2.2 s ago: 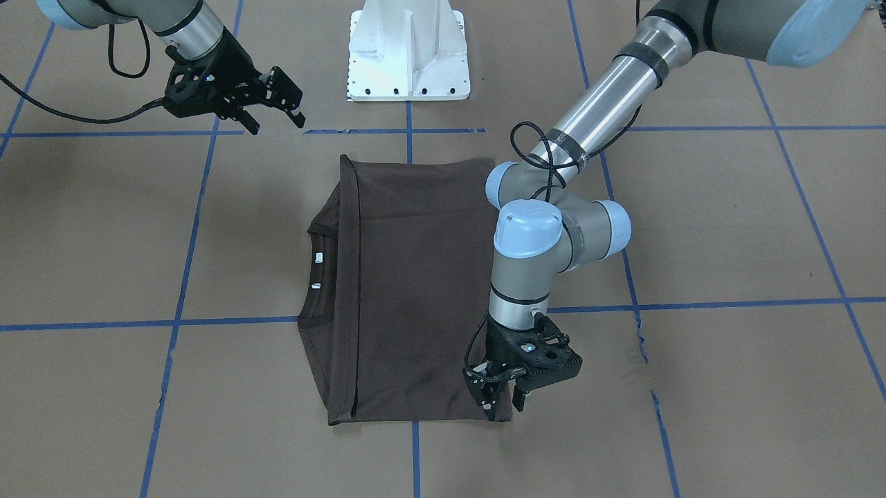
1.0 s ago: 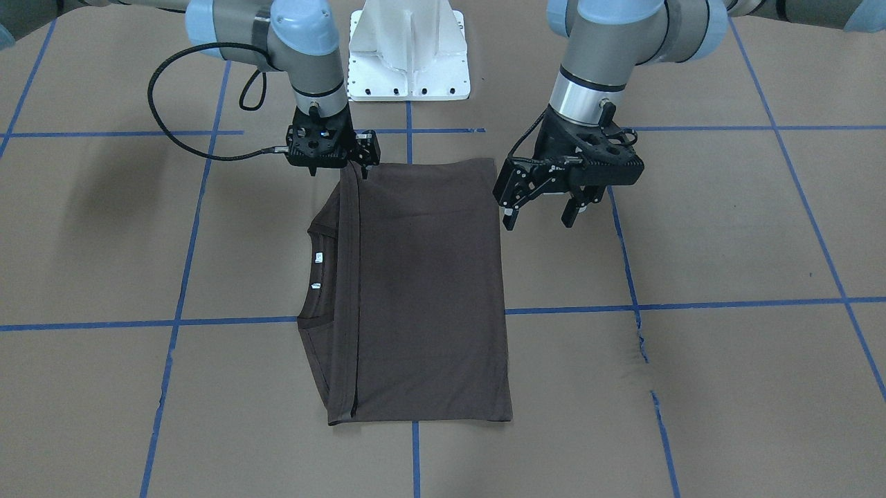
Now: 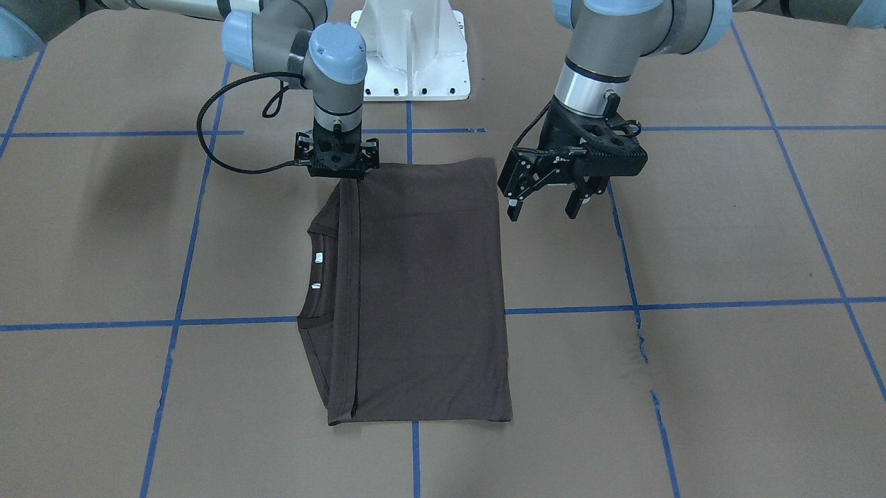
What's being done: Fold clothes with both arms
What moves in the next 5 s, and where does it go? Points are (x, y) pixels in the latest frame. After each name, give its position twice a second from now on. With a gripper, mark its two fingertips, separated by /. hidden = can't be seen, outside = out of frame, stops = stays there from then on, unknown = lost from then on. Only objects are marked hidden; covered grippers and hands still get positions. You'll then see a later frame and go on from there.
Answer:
robot's right gripper: (360, 177)/(315, 175) (349, 178)/(304, 175) (328, 181)/(281, 177) (335, 176)/(287, 176) (365, 187)/(318, 191) (363, 187)/(318, 191) (361, 186)/(316, 190) stops

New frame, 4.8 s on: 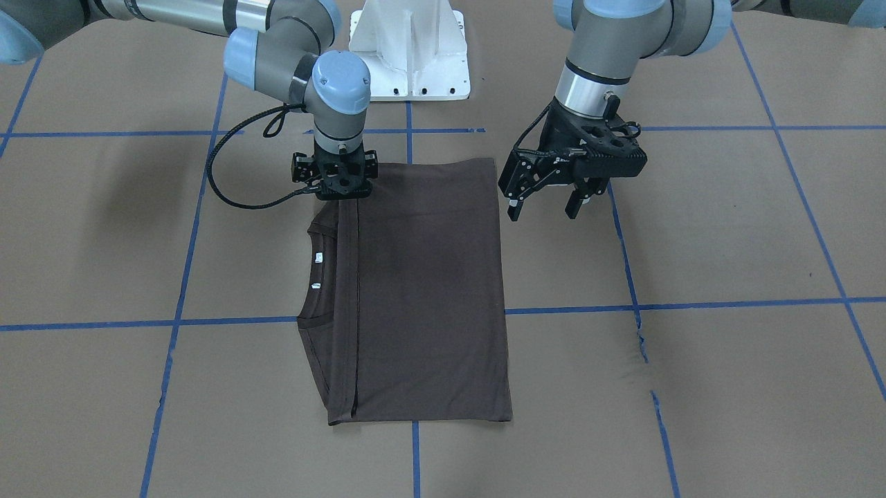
robot's left gripper: (567, 217)/(514, 218) (567, 216)/(514, 218) (566, 216)/(513, 217) (566, 216)/(513, 217) (565, 215)/(512, 217) (548, 196)/(500, 200) (511, 160)/(475, 171) (500, 152)/(468, 165) (499, 158)/(471, 171) (494, 165)/(477, 172) (485, 168)/(484, 168)
robot's right gripper: (356, 186)/(311, 188) (355, 184)/(310, 187) (349, 188)/(304, 190) (338, 192)/(292, 192) (305, 200)/(257, 199) (326, 184)/(274, 187) (344, 165)/(292, 170) (351, 163)/(299, 169) stops

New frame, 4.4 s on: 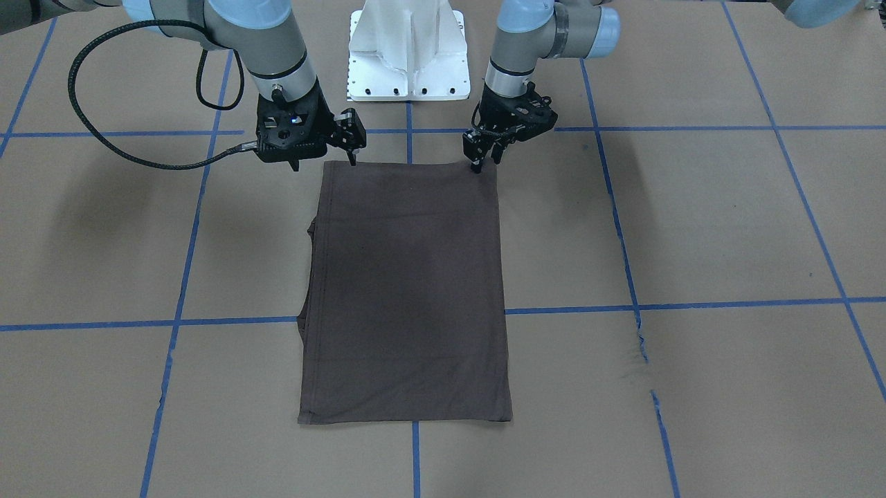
robot's right gripper: (352, 163)/(300, 168) (352, 163)/(300, 168) (361, 157)/(311, 156) (383, 159)/(345, 144) (375, 176)/(345, 152) (372, 179)/(344, 154) (371, 181)/(342, 156) (370, 182)/(342, 157) (369, 181)/(346, 162) (368, 180)/(352, 166) (365, 175)/(362, 173)

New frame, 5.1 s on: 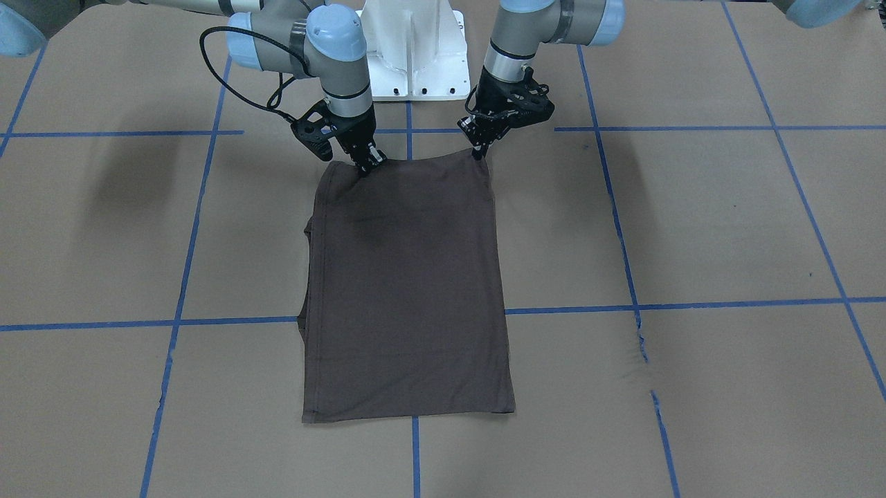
dark brown T-shirt: (407, 288) (413, 265) (420, 243) (424, 226) (427, 237) (430, 259) (431, 280) (429, 300) (426, 319) stops
robot's left gripper: (479, 158)/(477, 158) (477, 148)/(476, 148) (468, 112)/(466, 112) (470, 82)/(469, 82) (479, 108)/(478, 108) (502, 189)/(500, 190) (511, 230)/(510, 231) (526, 283)/(524, 284) (605, 352)/(576, 367) (637, 342)/(589, 361) (757, 298)/(701, 302)
robot's right gripper: (366, 175)/(365, 174) (370, 172)/(369, 171) (370, 139)/(369, 138) (376, 126)/(375, 125) (377, 154)/(376, 153) (388, 220)/(386, 219) (400, 260)/(398, 259) (402, 309)/(400, 308) (362, 385)/(338, 371) (322, 418)/(267, 395) (83, 402)/(16, 400)

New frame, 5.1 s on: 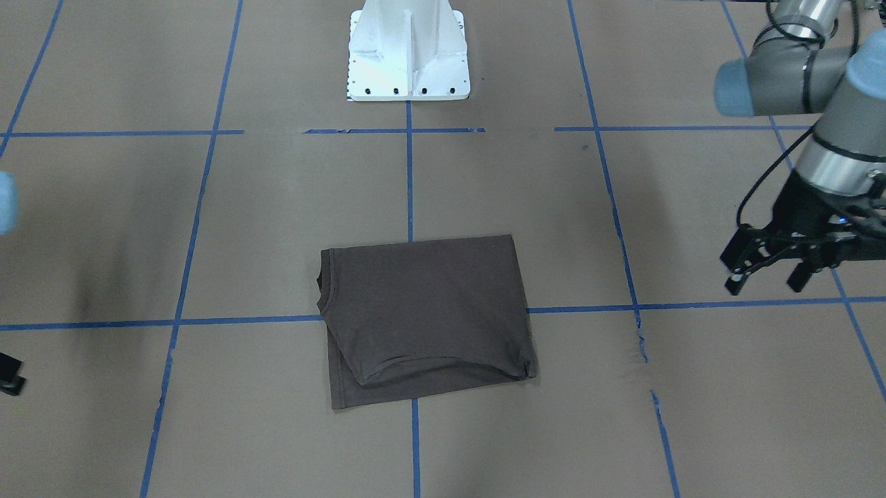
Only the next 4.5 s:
robot's left gripper: (796, 288)/(737, 289) outside outside outside outside outside stops
robot's right gripper: (19, 389)/outside outside outside outside outside outside outside outside stops

